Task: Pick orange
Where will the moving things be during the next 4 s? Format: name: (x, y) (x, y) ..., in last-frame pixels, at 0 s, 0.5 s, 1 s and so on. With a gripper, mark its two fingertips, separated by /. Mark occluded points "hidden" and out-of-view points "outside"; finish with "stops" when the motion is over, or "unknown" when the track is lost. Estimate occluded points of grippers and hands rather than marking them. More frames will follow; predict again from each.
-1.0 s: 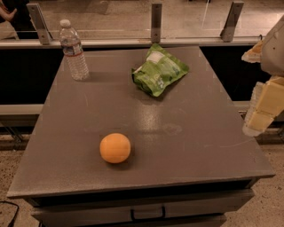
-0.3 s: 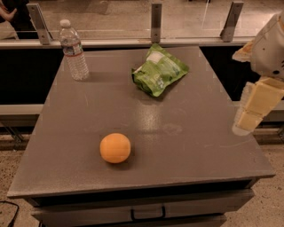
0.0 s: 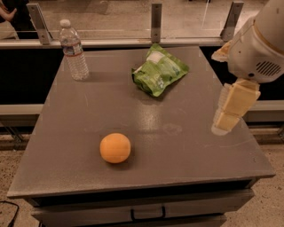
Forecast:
orange: (115, 148) (115, 148) (115, 148) (115, 148) (115, 148) (115, 148) (115, 148) (118, 134) (129, 102)
robot gripper: (218, 132)/(213, 57) (186, 137)/(181, 64) (156, 146)/(152, 77) (139, 161)/(133, 92) (129, 172)/(120, 103) (125, 174)/(115, 111) (118, 165)/(111, 129) (121, 149)/(113, 119) (133, 116)/(124, 87)

